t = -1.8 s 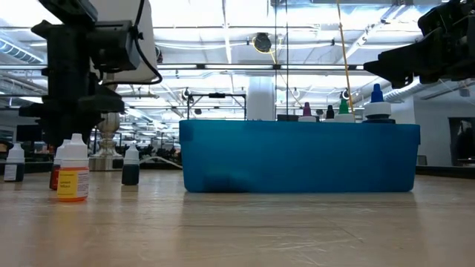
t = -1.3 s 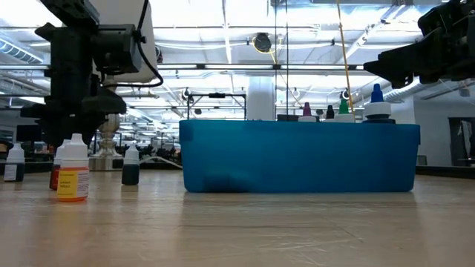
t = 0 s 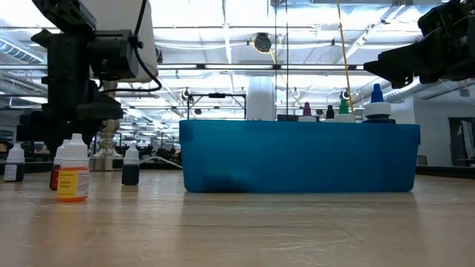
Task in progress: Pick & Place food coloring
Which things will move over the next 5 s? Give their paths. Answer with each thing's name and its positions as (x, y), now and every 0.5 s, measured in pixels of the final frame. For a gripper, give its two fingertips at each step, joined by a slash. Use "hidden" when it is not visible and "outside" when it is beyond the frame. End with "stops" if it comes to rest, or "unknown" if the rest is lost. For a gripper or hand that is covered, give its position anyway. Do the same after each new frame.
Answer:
dark food coloring bottle: hidden hidden (136, 92) (235, 70) hidden hidden hidden hidden hidden hidden hidden
robot's left gripper: (65, 171)/(77, 171) (69, 171)/(74, 171) (145, 96)/(149, 93) (249, 64)/(252, 60) (286, 135)/(290, 134) (283, 161)/(287, 161) (283, 165)/(289, 165) (281, 164)/(293, 165) (288, 125)/(302, 122) (227, 71)/(234, 68) (192, 52)/(199, 45)

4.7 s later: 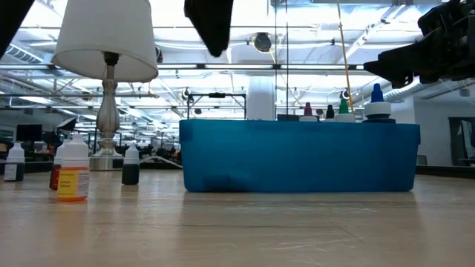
dark green food coloring bottle: (131, 166) (131, 166) (131, 166) (131, 166) (131, 166) (131, 166) (131, 166) (131, 166) (131, 166) (130, 166) (137, 150)
robot's left gripper: (216, 59)/(221, 54) (164, 74)/(167, 65) (143, 130)/(152, 126) (140, 151)/(151, 150) (137, 162)/(144, 165) (134, 166)/(140, 169) (131, 176)/(135, 181) (135, 172)/(139, 177) (131, 169)/(135, 174) stops

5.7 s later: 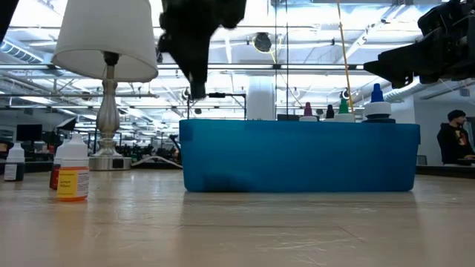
robot's left gripper: (200, 89)/(203, 87) (216, 148)/(218, 148) (220, 158)/(223, 158) (215, 170)/(218, 170) (219, 165)/(228, 164) (202, 102)/(210, 96) (116, 94)/(124, 92) (76, 144)/(87, 148) (62, 166)/(73, 170) (66, 168)/(77, 171) (63, 168)/(73, 171)

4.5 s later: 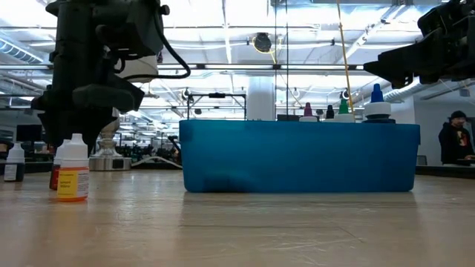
dark food coloring bottle: hidden hidden hidden hidden (197, 73) (266, 54) hidden hidden hidden hidden hidden
robot's left gripper: (66, 168)/(77, 171) (63, 168)/(73, 171) (65, 168)/(73, 171) (78, 162)/(81, 164) (218, 33)/(221, 28) (290, 80)/(294, 76) (286, 158)/(290, 158) (282, 168)/(288, 168) (283, 131)/(299, 126) (208, 46)/(218, 40) (141, 54)/(149, 54)

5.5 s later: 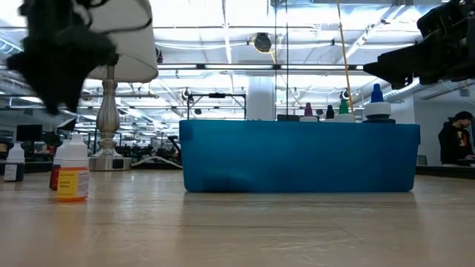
dark food coloring bottle with white label: (15, 163) (15, 163) (14, 163) (13, 163) (12, 163) (11, 163) (13, 163) (52, 137) (176, 45) (212, 80) hidden
robot's left gripper: (61, 119)/(78, 116) (19, 156)/(42, 157) (8, 167)/(33, 168) (11, 167)/(28, 168) (11, 167)/(20, 168) outside/(15, 168) (3, 167)/(17, 168) (39, 162)/(43, 163) (198, 13)/(200, 6) (209, 108)/(212, 107) (207, 147)/(210, 147)

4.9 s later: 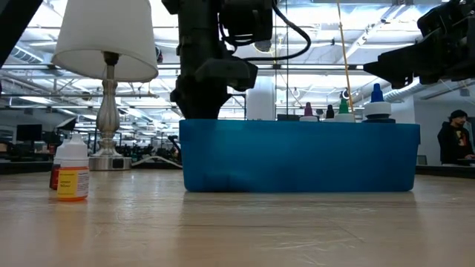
red food coloring bottle: (62, 167) (62, 167) (62, 167) (62, 167) (62, 167) (62, 167) (61, 167) (59, 167) (86, 151) (153, 110) (220, 70)
robot's left gripper: (204, 147)/(207, 147) (213, 156)/(216, 156) (211, 156)/(219, 157) (205, 113)/(215, 108) (146, 57)/(153, 44) (85, 98)/(94, 97) (77, 159)/(84, 163) (61, 175)/(69, 179) (64, 175)/(71, 179) (80, 168)/(82, 170) (222, 48)/(227, 43)

